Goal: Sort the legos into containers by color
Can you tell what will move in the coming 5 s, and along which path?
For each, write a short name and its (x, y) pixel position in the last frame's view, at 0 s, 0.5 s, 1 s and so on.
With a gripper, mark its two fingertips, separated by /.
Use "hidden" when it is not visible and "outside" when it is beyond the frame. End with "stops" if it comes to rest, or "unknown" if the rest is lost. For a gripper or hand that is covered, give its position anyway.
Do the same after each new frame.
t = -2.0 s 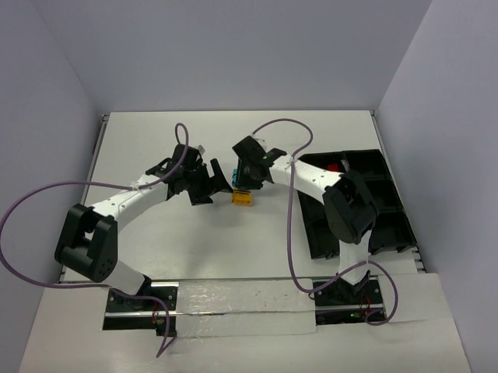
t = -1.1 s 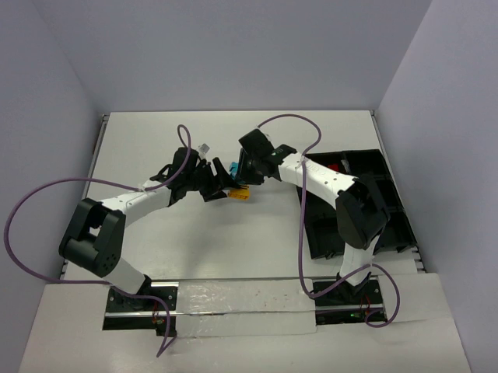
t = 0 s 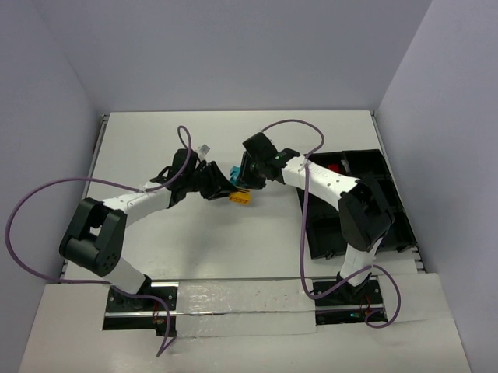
yellow lego with black stripes: (240, 192) (239, 197) (238, 200) (225, 199) (213, 189) (210, 190) stops
plain yellow lego brick: (240, 198) (237, 204) (235, 206) (224, 205) (213, 195) stops
long teal lego brick: (240, 172) (236, 175) (238, 179) (249, 183) (258, 189) (258, 189) (258, 189) (258, 189) (258, 189) (258, 188) (254, 187)
rounded teal lego with printed picture: (238, 179) (234, 182) (237, 186) (249, 189) (258, 195) (258, 195) (258, 195) (258, 195) (258, 195) (257, 195) (253, 194)
small teal lego brick: hidden (236, 191) (238, 193) (249, 197) (258, 204) (258, 204) (258, 204) (258, 204) (257, 204) (256, 203) (253, 202)
robot's left gripper: (231, 193)/(236, 189) (227, 198)/(233, 194) (228, 199)/(233, 196) (208, 202)/(215, 198) (204, 191)/(211, 186) (191, 190)/(210, 178) (186, 180)/(205, 169) (187, 181)/(206, 170) (187, 181)/(206, 170) (188, 181)/(207, 170) (199, 188)/(217, 180)
robot's right gripper: (237, 184)/(245, 186) (233, 186)/(241, 189) (235, 189)/(243, 192) (249, 193)/(258, 194) (253, 202)/(266, 203) (251, 190)/(268, 192) (245, 184)/(264, 185) (248, 183)/(267, 184) (251, 187)/(272, 187) (250, 190)/(269, 190) (248, 190)/(265, 190)

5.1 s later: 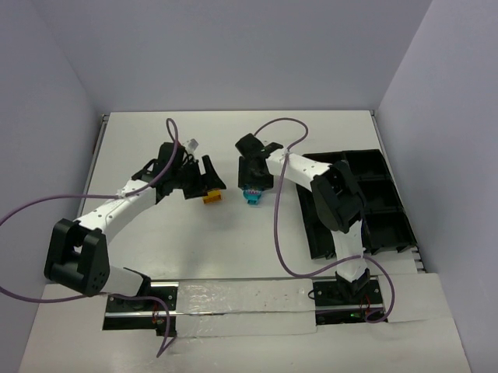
long teal lego brick: (253, 186) (250, 178) (247, 174) (247, 172) (247, 170) (244, 169) (243, 171) (241, 172) stops
rounded teal lego with printed picture: (252, 194) (247, 184) (244, 181) (245, 178) (243, 176) (240, 175) (239, 177) (238, 179) (235, 179) (234, 179) (238, 180)
small teal lego brick: (252, 201) (244, 192) (240, 188) hidden hidden hidden hidden (234, 187) stops
robot's left gripper: (208, 193)/(225, 186) (227, 197)/(244, 192) (232, 198)/(248, 193) (239, 192)/(248, 187) (237, 191)/(247, 185) (232, 189)/(242, 183) (228, 190)/(242, 183) (226, 187)/(239, 180) (227, 185)/(236, 180) (228, 184)/(234, 181) (232, 177)/(236, 175)
robot's right gripper: (245, 188)/(262, 189) (238, 178)/(256, 181) (234, 176)/(251, 179) (234, 172)/(251, 176) (232, 170)/(249, 175) (227, 172)/(244, 177) (226, 171)/(243, 177) (225, 173)/(242, 178) (223, 173)/(239, 179) (222, 172)/(238, 178) (234, 163)/(248, 165)

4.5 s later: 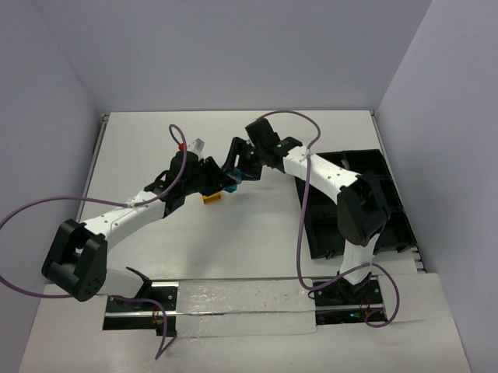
long teal lego brick: (239, 172) (238, 169) (242, 166) (275, 158) hidden hidden (317, 200) stops
rounded teal lego with printed picture: (234, 179) (238, 180) (242, 182) (239, 181) (237, 180) (238, 180) (238, 179) (242, 179) (242, 184) (246, 183) (250, 181)
small teal lego brick: (230, 187) (233, 189) (235, 190) (232, 189) (231, 189) (232, 188) (233, 188) (237, 188) (237, 192) (239, 191) (243, 189)
robot's left gripper: (228, 184)/(234, 181) (232, 177)/(236, 175) (236, 185)/(239, 183) (233, 187)/(237, 185) (231, 186)/(236, 184) (231, 185)/(236, 183) (232, 185)/(237, 182) (237, 185)/(242, 183) (236, 187)/(241, 185) (239, 189)/(244, 187) (244, 185)/(249, 184)
robot's right gripper: (222, 172)/(238, 178) (234, 163)/(248, 165) (233, 172)/(245, 172) (276, 162)/(292, 167) (323, 185)/(338, 195) (321, 185)/(339, 196) (313, 173)/(330, 183) (280, 175)/(296, 179) (269, 177)/(285, 178) (272, 175)/(288, 176) (268, 183)/(279, 181)

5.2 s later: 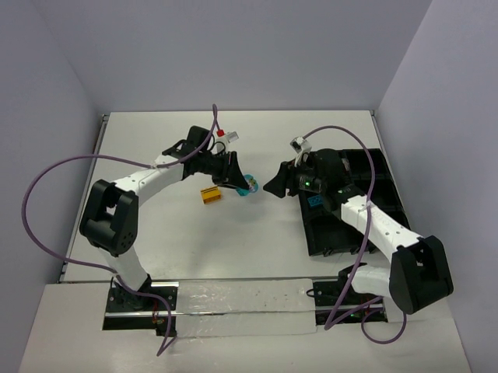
rounded teal lego with printed picture: (250, 183) (247, 182) (247, 179) (247, 176) (247, 177) (247, 179) (245, 178) (244, 179) (257, 174) (314, 178) (327, 197)
small teal lego brick: (243, 191) (241, 190) (240, 188) (241, 186) (241, 186) (240, 187) (237, 187) (235, 190) (242, 191) (258, 190) (285, 190)
robot's left gripper: (243, 188)/(248, 187) (241, 183)/(245, 184) (241, 185)/(245, 185) (242, 180)/(246, 181) (243, 182)/(247, 183) (242, 182)/(247, 183) (240, 183)/(246, 184) (237, 185)/(243, 186) (243, 186)/(248, 187) (263, 187)/(269, 189) (292, 187)/(298, 187)
robot's right gripper: (264, 186)/(273, 182) (258, 186)/(266, 180) (251, 187)/(258, 180) (250, 188)/(254, 181) (246, 185)/(249, 179) (244, 185)/(247, 182) (244, 186)/(248, 184) (243, 189)/(247, 187) (250, 179)/(256, 178) (317, 183)/(325, 188) (325, 189)/(345, 203)

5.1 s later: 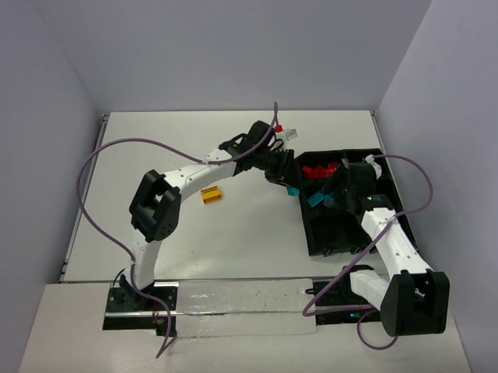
yellow lego with black stripes: (209, 190) hidden hidden (209, 190) (209, 190) (209, 190) hidden (229, 171) (249, 179) (252, 182) (251, 186)
plain yellow lego brick: (212, 197) (212, 197) (212, 197) (212, 197) (212, 197) (212, 197) (214, 192) (223, 177) hidden hidden hidden
small teal lego brick: (293, 190) (307, 192) (314, 197) (317, 197) stops
robot's left gripper: (294, 187)/(300, 187) (310, 186)/(316, 187) (311, 192)/(325, 193) (297, 187)/(314, 191) (205, 182)/(228, 178) (197, 198)/(221, 193) (200, 200)/(219, 196) (210, 186)/(228, 184) (232, 182)/(248, 186) (237, 185)/(252, 190) (236, 188)/(251, 193)
robot's right gripper: (325, 189)/(345, 203) (337, 180)/(357, 196) (342, 182)/(362, 198) (341, 182)/(363, 197) (337, 183)/(357, 198) (336, 183)/(356, 197) (335, 183)/(356, 197) (301, 157)/(321, 163) (259, 165)/(276, 170) (250, 162)/(265, 170) (241, 176)/(246, 179)

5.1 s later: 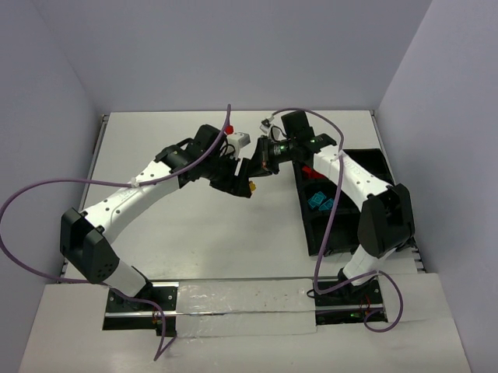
yellow lego with black stripes: (251, 186) (250, 185) (250, 184) (250, 184) (250, 184) (251, 181) (265, 161) (304, 177) (333, 207) (338, 219) (336, 230)
robot's left gripper: (235, 189)/(250, 194) (234, 187)/(250, 193) (234, 186)/(249, 192) (234, 186)/(249, 192) (233, 187)/(249, 193) (235, 184)/(250, 190) (235, 186)/(250, 192) (238, 180)/(254, 186) (284, 188)/(298, 196) (301, 209)/(315, 219) (314, 215)/(328, 224)
robot's right gripper: (241, 176)/(241, 176) (245, 171)/(245, 171) (252, 168)/(255, 171) (241, 170)/(250, 178) (240, 181)/(244, 184) (243, 175)/(247, 179) (263, 157)/(267, 162) (303, 173)/(309, 177) (338, 204)/(346, 209) (340, 215)/(346, 221) (336, 205)/(353, 225)

